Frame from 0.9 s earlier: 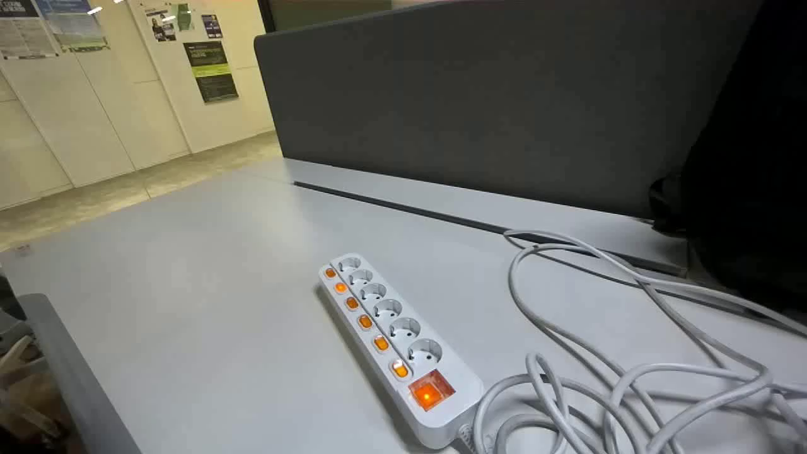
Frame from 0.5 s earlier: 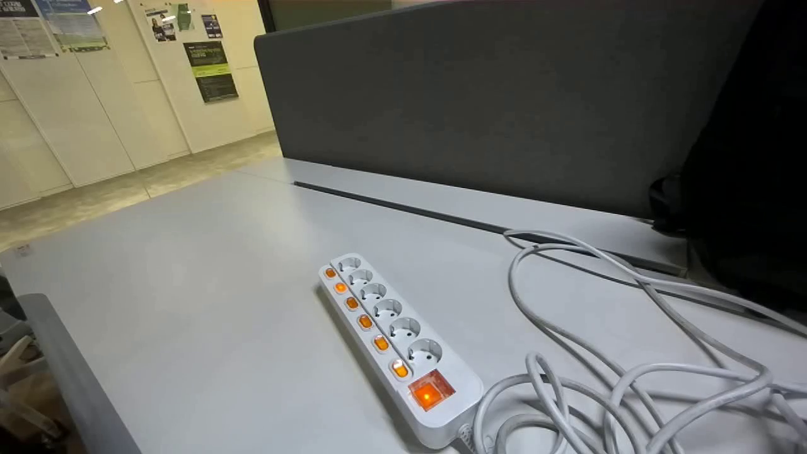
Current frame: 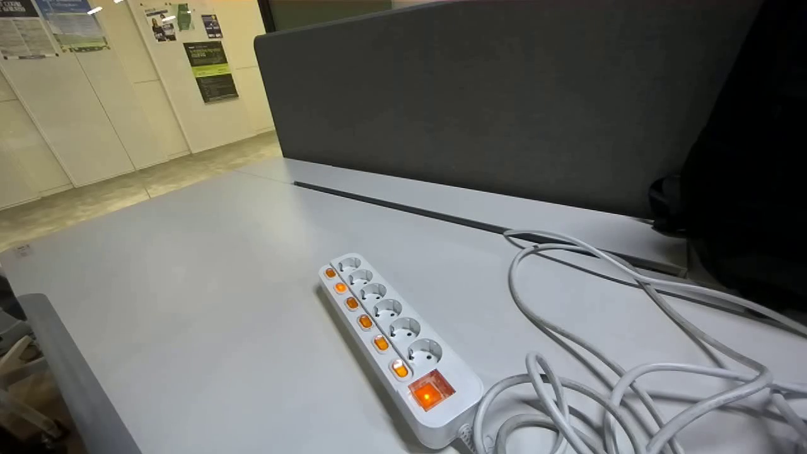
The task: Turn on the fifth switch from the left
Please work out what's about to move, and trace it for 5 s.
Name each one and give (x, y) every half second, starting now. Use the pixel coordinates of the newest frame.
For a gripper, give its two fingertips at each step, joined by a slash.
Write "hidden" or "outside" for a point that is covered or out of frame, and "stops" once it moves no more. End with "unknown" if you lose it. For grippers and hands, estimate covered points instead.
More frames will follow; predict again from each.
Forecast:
black robot gripper: outside (276, 49)/(344, 29) (299, 160)/(349, 168) (331, 221)/(351, 231) (353, 244)/(357, 247) (353, 271)/(357, 275) (360, 312)/(364, 315) (366, 341)/(370, 344) (363, 333)/(367, 335) (367, 330)/(371, 333) (374, 338)/(378, 340)

